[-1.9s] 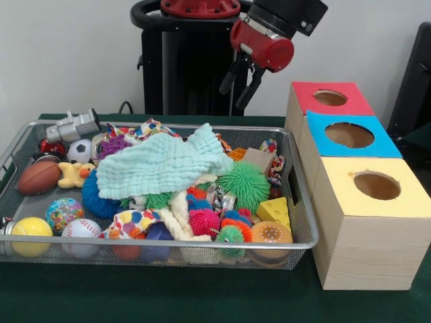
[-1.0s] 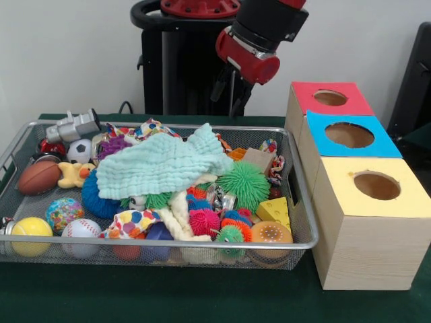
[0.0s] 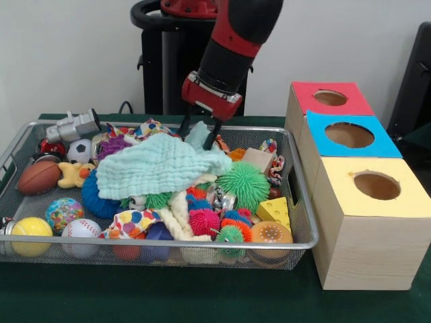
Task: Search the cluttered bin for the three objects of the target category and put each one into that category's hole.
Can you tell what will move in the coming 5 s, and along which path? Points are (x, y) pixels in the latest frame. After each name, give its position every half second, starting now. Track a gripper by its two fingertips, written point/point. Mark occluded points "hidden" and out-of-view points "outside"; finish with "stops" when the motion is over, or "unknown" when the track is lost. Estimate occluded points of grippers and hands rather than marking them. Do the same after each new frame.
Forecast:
light blue cloth: (161, 164) (155, 165) (151, 167) (147, 169) (146, 171) (141, 175) (135, 181) (127, 184) (116, 186) stops
purple spiky toy: (115, 150) (114, 151) (111, 152) (108, 154) (105, 156) (95, 161) (81, 169) (67, 175) (56, 176) stops
blue spiky ball: (103, 194) (102, 195) (99, 196) (97, 198) (94, 199) (90, 200) (89, 203) hidden hidden hidden hidden
multicoloured globe ball: (65, 215) (65, 215) (65, 215) (65, 215) (65, 215) (64, 215) (63, 216) (62, 215) (58, 214) stops
polka dot fabric: (143, 133) (137, 133) (130, 133) (125, 134) (122, 135) (115, 135) (105, 135) (93, 136) (109, 139) (115, 141) (117, 142)
orange striped tiger toy: (217, 145) (214, 146) (212, 149) (211, 151) (210, 152) (209, 155) stops
gripper: (201, 145)/(183, 135) (186, 153)/(167, 146) (177, 167)/(156, 162) (176, 182)/(155, 177) (176, 187)/(154, 185) (169, 191)/(147, 191) (161, 194)/(138, 197) (151, 195)/(128, 199) (136, 194)/(113, 199) (129, 195)/(106, 200) (129, 197)/(106, 202)

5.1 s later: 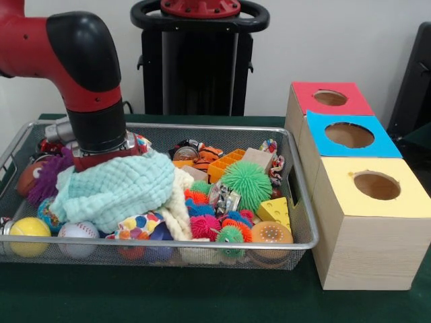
light blue cloth: (115, 189) (116, 190) (114, 190) (114, 190) (118, 189) (134, 189) (161, 195) (168, 185) (170, 181) stops
polka dot fabric: (117, 143) (117, 143) (117, 143) (117, 142) (119, 140) (129, 135) (132, 131) (137, 133) (137, 133) (136, 133) (131, 132)
gripper: (129, 197)/(106, 202) (125, 196)/(102, 202) (121, 193)/(97, 199) (122, 191)/(99, 198) (124, 182)/(100, 189) (143, 175)/(119, 181) (199, 188)/(175, 189) (221, 173)/(198, 170) (227, 157)/(205, 154) (225, 171)/(204, 168) (224, 179)/(202, 176)

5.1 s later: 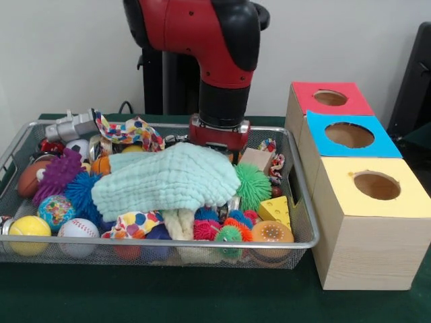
light blue cloth: (169, 181) (169, 178) (164, 176) (152, 176) (148, 186) stops
gripper: (224, 178)/(202, 176) (221, 161)/(200, 157) (202, 140)/(181, 134) (171, 135)/(149, 128) (136, 146)/(113, 139) (113, 149)/(91, 141) (95, 150)/(73, 143) (76, 138)/(54, 130) (53, 154)/(31, 149) (53, 171)/(30, 168) (51, 178)/(28, 175)

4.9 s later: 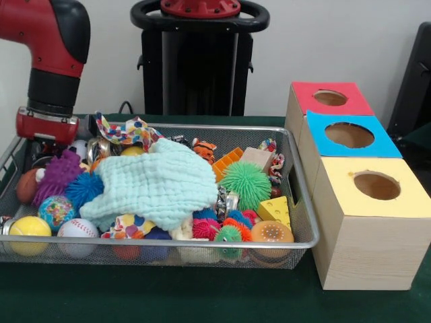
light blue cloth: (151, 185) (153, 185) (167, 186) (175, 188) (177, 188) stops
purple spiky toy: (58, 178) (65, 178) (90, 161) (106, 165) (115, 164) (117, 163) (123, 164) stops
blue spiky ball: (88, 193) (92, 192) (102, 203) (93, 214) stops
blue spiky toy with eyes: hidden hidden hidden hidden hidden hidden hidden hidden (189, 156) (196, 150) (207, 147)
multicoloured globe ball: (57, 213) (59, 214) (58, 205) (30, 206) (25, 203) stops
brown toy football: (34, 186) (40, 189) (64, 184) (70, 195) stops
polka dot fabric: (130, 132) (131, 132) (145, 133) (146, 134) (135, 139) (132, 138) (129, 136) (128, 136) (131, 136) (135, 136) (137, 136)
polka dot fabric: (130, 226) (130, 226) (138, 227) stops
green spiky ball: (246, 185) (246, 185) (247, 184) (254, 184) (257, 184) (258, 184) (260, 184) stops
orange striped tiger toy: (203, 152) (204, 152) (208, 151) (217, 148) (219, 146) (220, 145) (220, 143) (218, 142) (218, 142) (218, 141) hidden
gripper: (51, 176)/(27, 173) (57, 181)/(33, 178) (100, 194)/(77, 192) (163, 206)/(140, 204) (164, 202)/(142, 198) (163, 200)/(142, 195) (171, 199)/(151, 193) (172, 189)/(154, 181) (180, 171)/(162, 163) (186, 154)/(169, 146) (208, 151)/(190, 144)

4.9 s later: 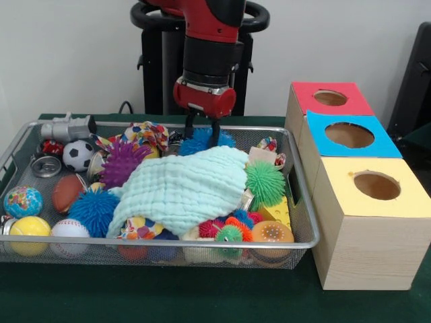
light blue cloth: (180, 190) (181, 191) (180, 192) (178, 194) (178, 193) (178, 193) (177, 196) (176, 197) (176, 200) (176, 205) (177, 207)
blue spiky toy with eyes: (206, 147) (212, 147) (214, 149) (215, 153) (214, 153) (210, 154) (200, 156) (193, 157) (195, 161) (212, 171) (218, 173)
polka dot fabric: (139, 229) (139, 229) (139, 229) (139, 229) (139, 229) (139, 229) (137, 230) (135, 231) (135, 231) (130, 233) (128, 233)
orange striped tiger toy: hidden hidden hidden hidden hidden hidden hidden (207, 149) (208, 150) (178, 166) (175, 167)
gripper: (204, 151)/(186, 144) (218, 152)/(200, 146) (221, 154)/(203, 148) (233, 168)/(214, 165) (233, 167)/(213, 165) (228, 164)/(207, 166) (213, 165)/(192, 171) (208, 167)/(187, 175) (211, 174)/(189, 182) (229, 190)/(206, 196) (235, 194)/(211, 197)

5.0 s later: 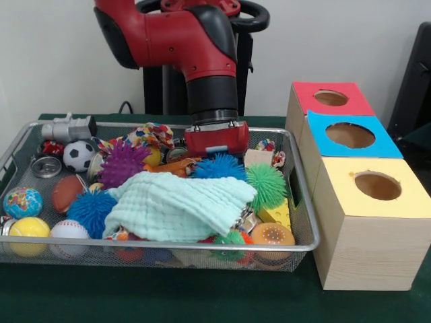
light blue cloth: (177, 207) (174, 202) (174, 200) (174, 200) (174, 200) (174, 200) (174, 200) (174, 200) (177, 199) (187, 197) (200, 194)
blue spiky ball: (92, 212) (92, 212) (92, 212) (92, 212) (92, 212) (92, 212) (92, 212) (92, 212) (92, 213) (95, 213) (101, 213)
blue spiky toy with eyes: (218, 173) (204, 161) (190, 154) (172, 161) (168, 162) (168, 162) (168, 162) (168, 162) (169, 162) (170, 162) hidden
polka dot fabric: (128, 233) (129, 233) (130, 232) (130, 232) (130, 232) (130, 232) (130, 232) (129, 233) (126, 231) (134, 221) (154, 211)
orange striped tiger toy: (175, 167) (176, 167) hidden (196, 161) (196, 161) (196, 161) (196, 161) (196, 161) (196, 161) (198, 161) (202, 161)
gripper: (235, 194)/(211, 197) (221, 181)/(199, 178) (203, 145)/(182, 139) (191, 129)/(171, 122) (166, 137)/(145, 130) (141, 160)/(117, 152) (124, 200)/(95, 191) (109, 219)/(81, 210) (116, 224)/(91, 215) (130, 213)/(109, 202) (165, 197)/(148, 184)

